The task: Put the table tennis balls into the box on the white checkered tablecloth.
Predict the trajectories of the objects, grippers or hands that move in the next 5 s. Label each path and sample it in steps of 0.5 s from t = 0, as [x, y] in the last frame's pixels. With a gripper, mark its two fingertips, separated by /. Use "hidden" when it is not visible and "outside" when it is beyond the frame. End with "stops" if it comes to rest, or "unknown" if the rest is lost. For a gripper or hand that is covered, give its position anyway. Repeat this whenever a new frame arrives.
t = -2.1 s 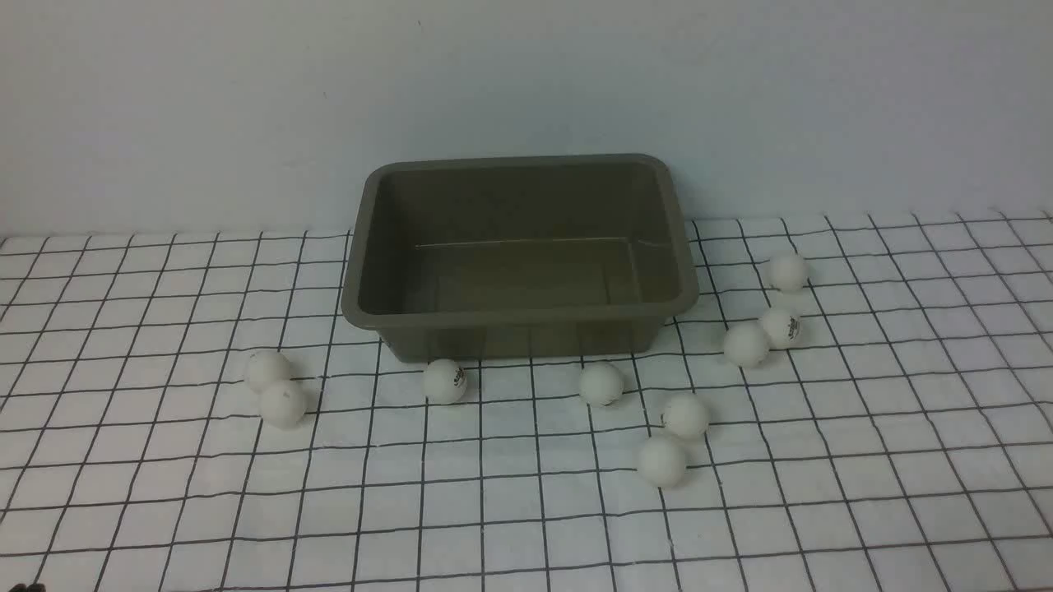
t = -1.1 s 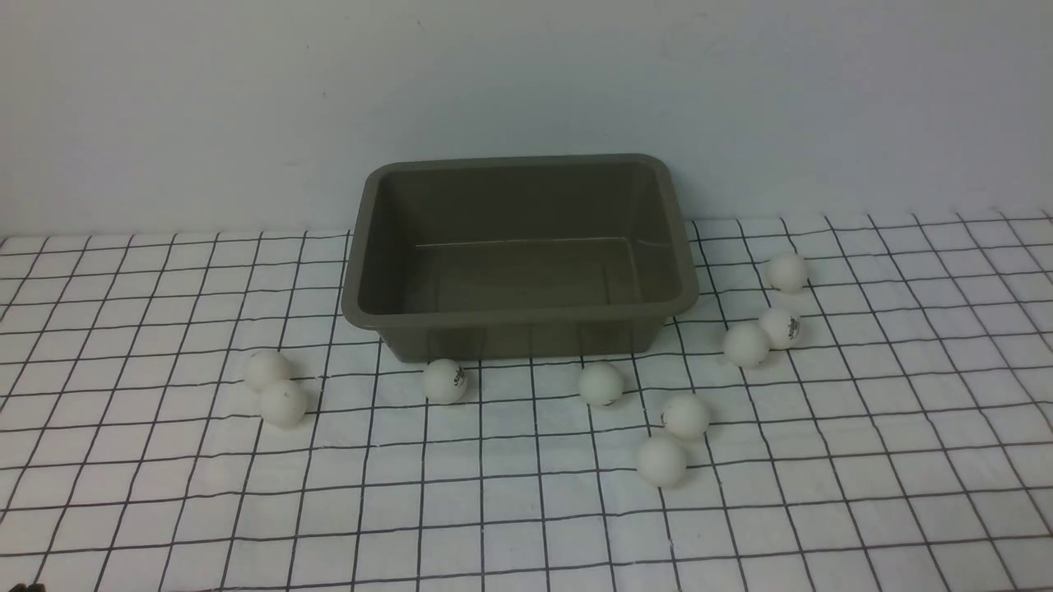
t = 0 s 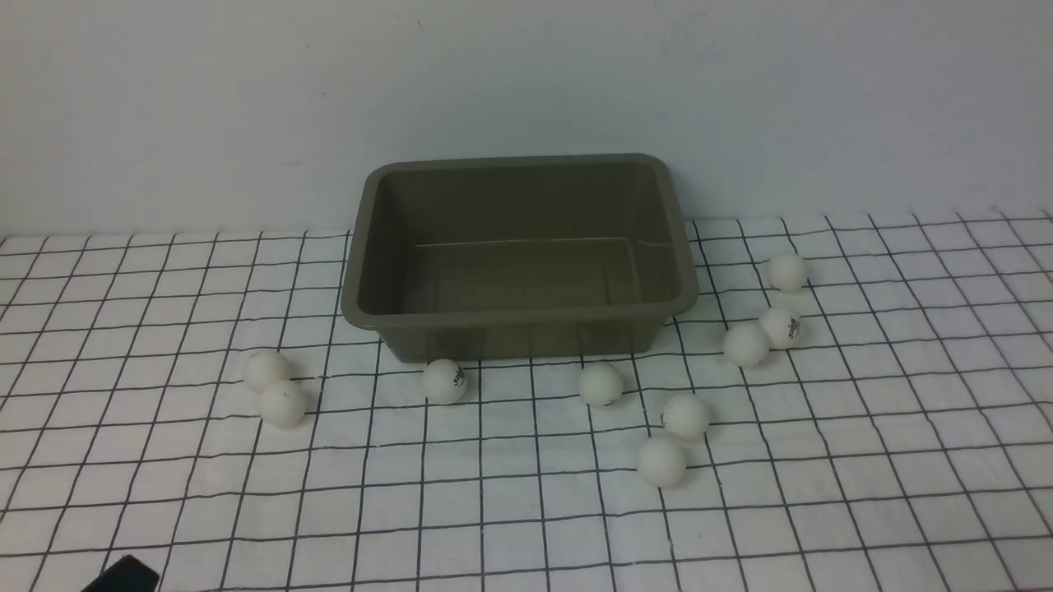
white table tennis ball: [267, 372] [267, 372] [267, 372] [267, 372] [267, 372] [267, 372] [267, 372] [268, 370] [270, 366] [299, 337] [368, 266]
robot's left gripper: [130, 587]/[130, 587] [63, 512]/[63, 512] [25, 472]/[25, 472] [173, 340]/[173, 340] [138, 330]/[139, 330] [203, 328]/[230, 327] [216, 341]/[280, 336] [259, 358]/[320, 356] [260, 361]/[320, 359] [273, 367]/[309, 366] [216, 271]/[257, 275]
robot's right gripper: outside outside outside [1049, 311]/[1050, 310] [963, 242]/[964, 242] [958, 231]/[959, 231] stops

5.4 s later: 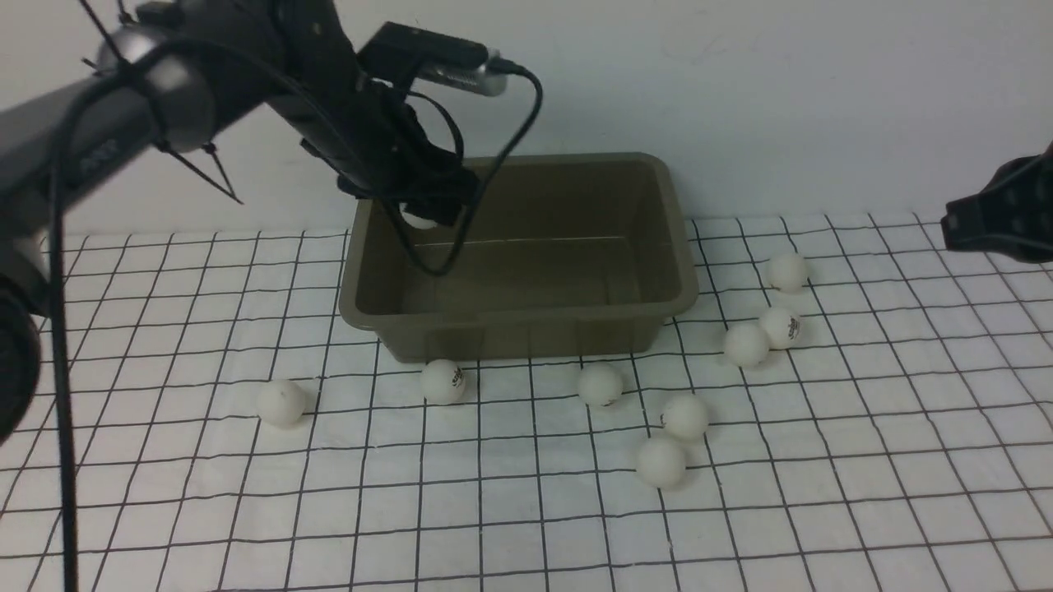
white table tennis ball: [423, 209] [443, 278] [453, 296] [472, 284] [494, 288] [515, 291] [536, 301] [540, 305] [536, 303] [523, 294] [518, 293]
white table tennis ball: [283, 403] [283, 403] [283, 403] [283, 403] hidden hidden hidden hidden hidden [457, 285] [464, 289]
robot's left gripper: [402, 198]/[439, 209] [433, 257]/[470, 274] [322, 177]/[371, 200] [248, 374]/[297, 390] [260, 383]/[307, 399] [267, 404]/[311, 419] [252, 353]/[289, 366] [300, 219]/[339, 236] [450, 234]/[482, 252] [443, 132]/[448, 135] [329, 83]/[330, 83]
robot's right gripper: [954, 232]/[955, 232] [953, 241]/[954, 241] [953, 240]/[954, 240] [954, 238]/[955, 238] [953, 238]/[954, 238] [953, 238]/[954, 238] [954, 235]/[955, 235] [954, 234]/[955, 234] [953, 239]/[954, 239] [906, 194]/[907, 194] [847, 200]/[848, 200]

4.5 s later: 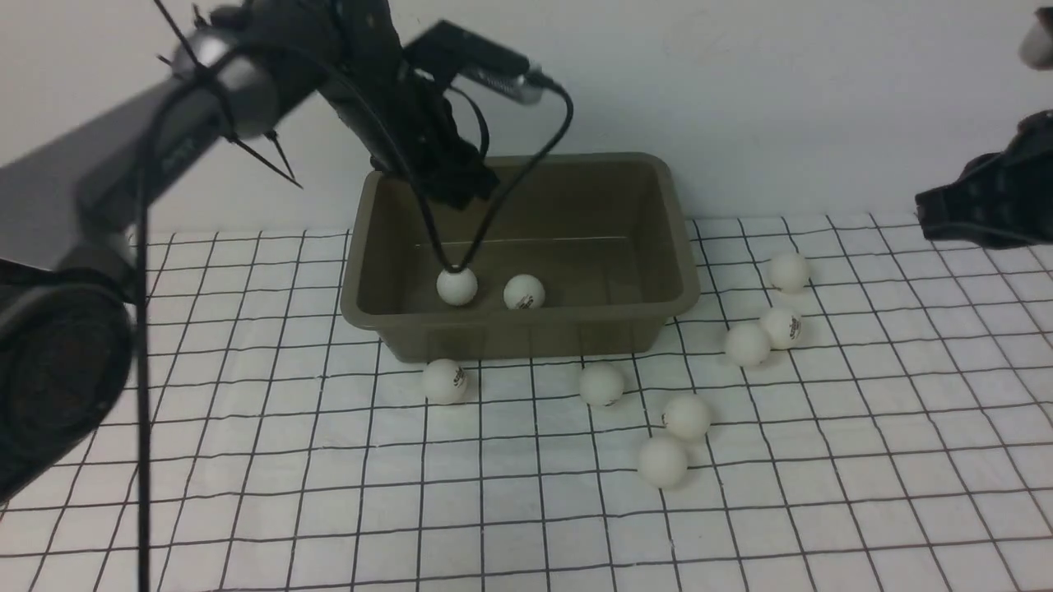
white table tennis ball: [457, 285] [464, 289] [483, 295] [494, 300] stops
white table tennis ball: [788, 273] [788, 273] [788, 273] [789, 272] [791, 271] [798, 273] [739, 122] hidden [581, 295] [572, 281] [559, 265]
robot's left gripper: [443, 132]/[448, 135] [329, 83]/[330, 83] [54, 202]/[54, 203] outside [9, 427]/[9, 427] [25, 425]/[26, 425] [16, 423]/[16, 423] [15, 434]/[16, 434] [15, 435]/[16, 435] [16, 430]/[16, 430] [17, 422]/[17, 423]
robot's right gripper: [906, 194]/[907, 194] [847, 200]/[848, 200] [794, 225]/[837, 221] [758, 267]/[815, 256] [780, 283]/[814, 276] [695, 136]/[729, 128] [564, 208]/[596, 191] [564, 251]/[604, 228] [721, 60]/[787, 37] [785, 279]/[847, 268] [766, 287]/[826, 288]

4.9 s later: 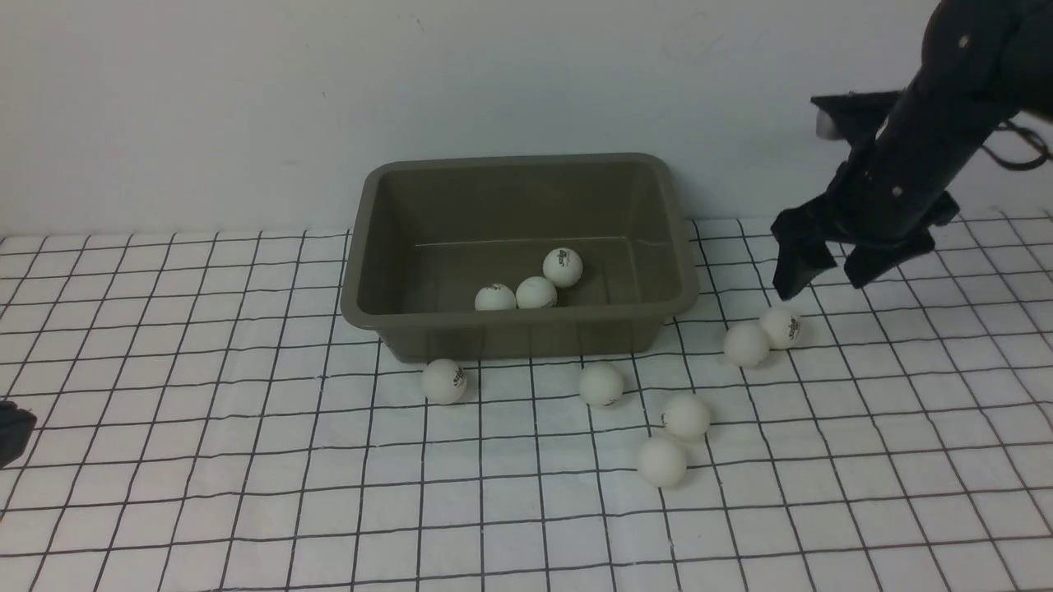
white table tennis ball: [563, 266] [542, 258] [533, 259] stops
white table tennis ball: [780, 327] [780, 327] [780, 327] [780, 327] [780, 327] [792, 317] [710, 231] [609, 238] [575, 289] [563, 306] [565, 303]
robot's right gripper: [768, 288]/[828, 287] [762, 297]/[821, 301] [761, 287]/[820, 292] [759, 288]/[818, 294] [744, 331]/[800, 335] [775, 308]/[814, 304] [645, 175]/[682, 165] [571, 250]/[605, 237] [557, 211]/[606, 191] [776, 106]/[840, 87] [753, 317]/[808, 303]

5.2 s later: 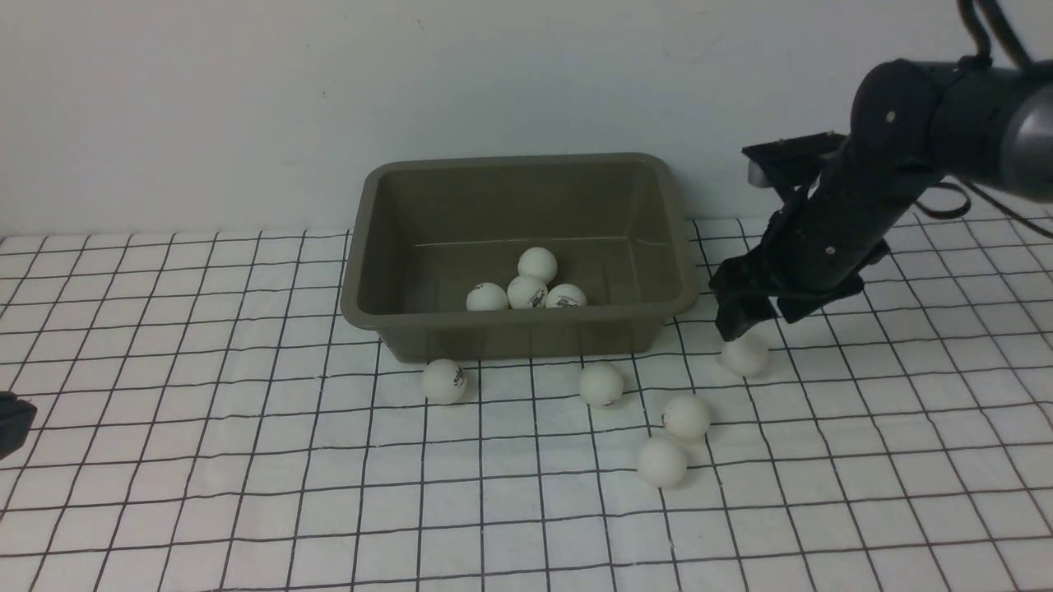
white table tennis ball: [485, 301] [485, 301] [485, 301] [485, 301] [485, 301] [469, 303] [453, 301] [464, 295] [480, 299] [487, 306] [487, 306]
white table tennis ball: [745, 354] [744, 354] [750, 359] [742, 169] [591, 217] [626, 295] [617, 275] [617, 256] [622, 259] [619, 266] [613, 273]
white table tennis ball: [686, 418] [686, 418] [686, 418] [686, 418] [686, 418] [686, 418] [686, 418] [686, 418] [686, 418] [686, 418] [723, 418]
robot's left gripper: [17, 420]/[17, 420] [17, 420]/[17, 420] [17, 420]/[17, 420] [17, 420]/[17, 420] [17, 422]/[17, 422] [17, 422]/[17, 423] [15, 437]/[15, 437] [34, 444]/[35, 444] [42, 446]/[42, 446] stops
robot's right gripper: [717, 335]/[768, 319] [710, 351]/[759, 334] [722, 364]/[756, 352] [718, 186]/[757, 174] [565, 223]/[600, 204] [573, 209]/[621, 180] [650, 193]/[703, 164] [698, 368]/[748, 338] [669, 391]/[721, 371] [659, 411]/[709, 394] [674, 407]/[711, 392]

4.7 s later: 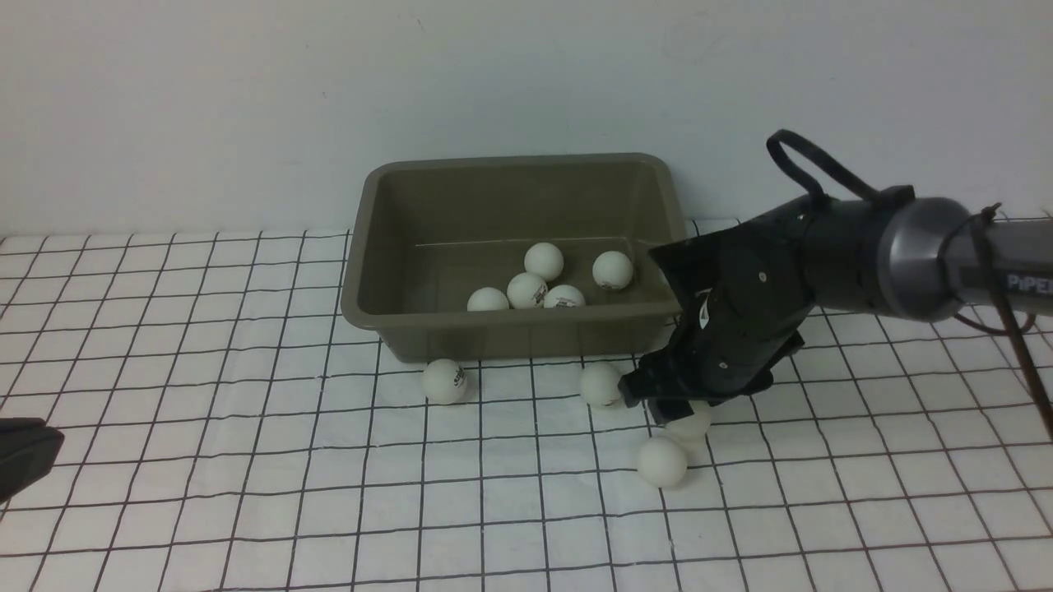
white table tennis ball: [563, 304] [563, 304] [563, 304] [563, 304] [563, 304] [563, 304] [561, 301] [553, 287] stops
white table tennis ball: [686, 418] [747, 418] [816, 326] hidden hidden hidden hidden [592, 285] stops
robot's right gripper: [659, 414]/[707, 397] [709, 412]/[746, 393] [785, 336]/[824, 313] [701, 204]/[742, 181] [638, 218]/[677, 201] [592, 255]/[628, 235] [581, 256]/[637, 224] [690, 245]/[765, 216] [662, 399]/[727, 374] [643, 440]/[702, 416] [632, 464]/[687, 441]

